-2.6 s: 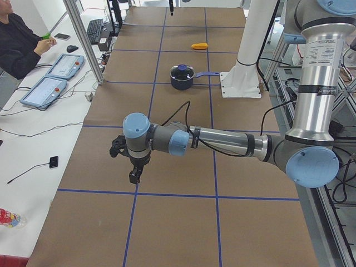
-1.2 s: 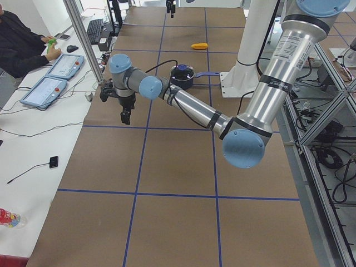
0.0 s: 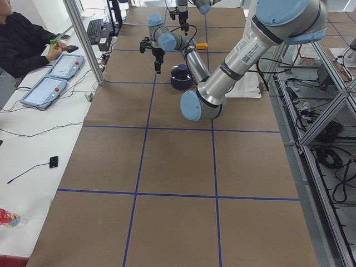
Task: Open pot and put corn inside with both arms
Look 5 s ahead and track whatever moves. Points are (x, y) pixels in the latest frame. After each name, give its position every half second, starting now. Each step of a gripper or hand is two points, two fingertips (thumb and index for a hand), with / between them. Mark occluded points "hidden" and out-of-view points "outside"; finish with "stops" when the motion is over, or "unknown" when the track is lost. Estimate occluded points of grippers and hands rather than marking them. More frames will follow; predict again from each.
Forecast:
robot's left gripper: (159, 73)/(162, 63) (167, 67)/(170, 58) (172, 68)/(176, 59) (174, 70)/(178, 61) (175, 70)/(179, 61) (176, 71)/(181, 62) stops
robot's right gripper: (187, 35)/(183, 30) (192, 38)/(188, 33) (196, 41)/(191, 36) (199, 43)/(194, 38) (201, 44)/(197, 39) (202, 45)/(199, 39) (203, 45)/(200, 39) (205, 47)/(202, 41) stops

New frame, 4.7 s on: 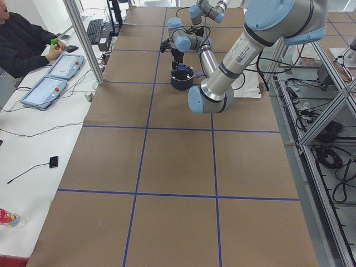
glass lid with blue knob: (182, 71) (182, 71) (182, 71) (182, 71) (182, 71) (182, 71) (182, 71) (182, 71) (179, 71) (174, 71) (170, 71)
robot's left gripper: (177, 72)/(181, 64) (177, 72)/(181, 64) (177, 73)/(181, 64) (177, 73)/(181, 64) (179, 72)/(183, 64) (181, 72)/(185, 64) (181, 72)/(185, 65) (181, 72)/(184, 66) (181, 72)/(184, 66) (178, 71)/(181, 65) (170, 69)/(174, 63)
robot's right gripper: (205, 46)/(202, 42) (205, 46)/(202, 43) (204, 46)/(202, 43) (202, 44)/(199, 41) (200, 44)/(198, 42) (199, 44)/(197, 42) (199, 44)/(197, 42) (200, 44)/(197, 42) (199, 45)/(197, 43) (197, 46)/(194, 44) (191, 47)/(189, 45)

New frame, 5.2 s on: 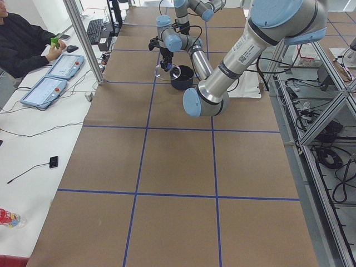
glass lid with blue knob: (167, 71) (162, 82) (158, 94) (155, 100) (155, 102) (154, 104) (155, 114) (156, 126) (157, 133) (156, 136) (155, 137)
yellow corn cob: hidden hidden (181, 61) (183, 63) (185, 67) hidden hidden (184, 78) stops
hand on the left: (53, 43)/(60, 45) (54, 43)/(60, 45) (54, 43)/(60, 46) (55, 44)/(60, 46) (55, 45)/(60, 47) (55, 45)/(60, 47) (56, 46)/(60, 48) (56, 49)/(61, 49) stops
robot's left gripper: (166, 71)/(170, 65) (160, 81)/(165, 74) (154, 94)/(160, 87) (152, 101)/(159, 94) (152, 102)/(158, 95) (151, 103)/(158, 97) (149, 116)/(156, 109) (152, 129)/(159, 122) (154, 135)/(161, 127) (152, 137)/(159, 130) (151, 138)/(158, 130)
robot's right gripper: (190, 48)/(188, 45) (188, 50)/(185, 47) (186, 60)/(182, 58) (186, 67)/(183, 65) (188, 69)/(186, 66) (187, 67)/(183, 62) (175, 56)/(172, 51) (169, 47)/(166, 42) stops

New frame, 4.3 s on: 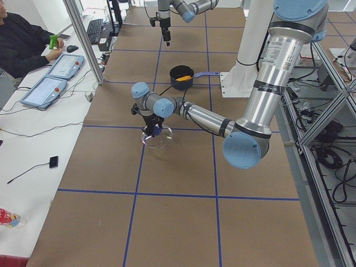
robot's left gripper: (154, 136)/(161, 129) (152, 137)/(158, 130) (151, 139)/(158, 131) (150, 139)/(157, 131) (149, 139)/(158, 128) (139, 138)/(149, 126) (132, 158)/(141, 142) (133, 171)/(142, 154) (136, 176)/(144, 158) (138, 178)/(146, 160) (139, 182)/(147, 163)
robot's right gripper: (168, 46)/(165, 41) (169, 46)/(166, 41) (169, 46)/(166, 41) (169, 46)/(166, 42) (168, 46)/(166, 41) (166, 42)/(163, 38) (162, 37)/(160, 32) (161, 30)/(160, 24) (167, 18)/(167, 11) (175, 6)/(175, 0) (180, 6)/(181, 1)

